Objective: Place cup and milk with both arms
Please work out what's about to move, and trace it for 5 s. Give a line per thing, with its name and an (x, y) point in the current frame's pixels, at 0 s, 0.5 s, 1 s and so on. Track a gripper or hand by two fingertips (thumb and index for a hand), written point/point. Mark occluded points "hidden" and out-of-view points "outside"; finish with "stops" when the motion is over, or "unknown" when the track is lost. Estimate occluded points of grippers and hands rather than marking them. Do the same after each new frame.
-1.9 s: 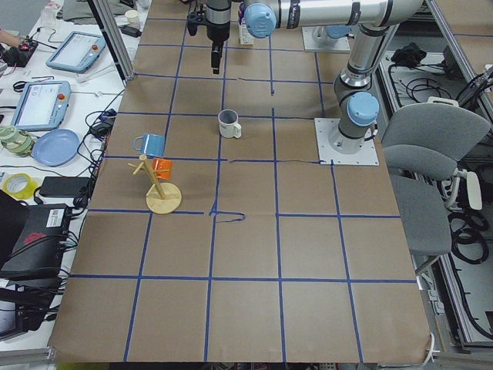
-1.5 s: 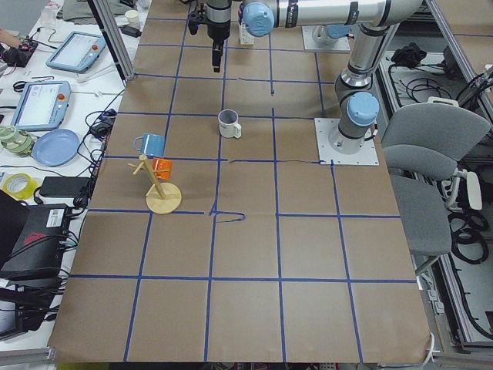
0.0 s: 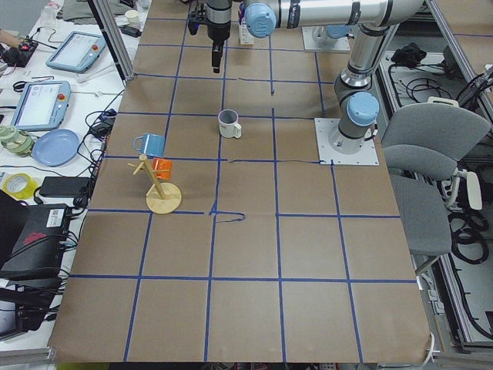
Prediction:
white mug: (229, 124) (229, 124) (229, 124) (229, 124) (229, 124) (229, 124) (227, 121) (224, 116) (222, 109) (226, 91) (230, 73)
human hand: (18, 46)/(22, 42) (18, 46)/(22, 42) (18, 46)/(22, 42) (18, 45)/(23, 41) (23, 35)/(31, 32) (24, 35)/(30, 33) (23, 37)/(29, 34) (22, 39)/(29, 36) stops
robot's left gripper: (217, 74)/(220, 58) (216, 75)/(220, 59) (216, 75)/(220, 59) (217, 85)/(220, 69) (221, 124)/(223, 107) (221, 133)/(222, 115) (227, 137)/(228, 120) (229, 135)/(229, 128) (218, 113)/(218, 112) (215, 82)/(215, 81) (229, 74)/(229, 74)

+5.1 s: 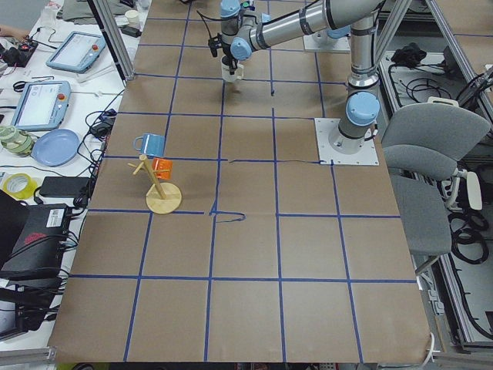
white mug: (231, 69) (235, 71) (239, 73) stops
milk carton: (246, 24) (246, 24) (246, 24) (246, 24) (246, 24) (246, 24) (246, 24) (245, 22) (243, 29) (240, 40) (238, 48)
robot's left gripper: (233, 75)/(232, 74) (241, 80)/(241, 79) (237, 75)/(234, 67) (224, 67)/(223, 52) (218, 64)/(220, 47) (219, 63)/(221, 46) (221, 63)/(223, 47) stops
robot's right gripper: outside outside outside outside outside (246, 10)/(243, 1) (248, 13)/(246, 6) (248, 12)/(247, 8) (235, 9)/(235, 5) (235, 31)/(236, 28) (241, 41)/(241, 37)

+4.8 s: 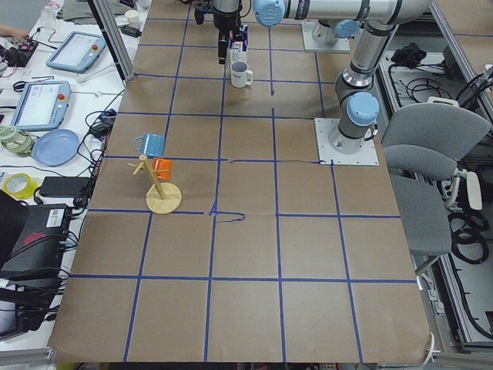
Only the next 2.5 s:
robot's right gripper: (240, 40)/(241, 36) (239, 43)/(240, 39) (236, 42)/(237, 34) (230, 9)/outside outside outside

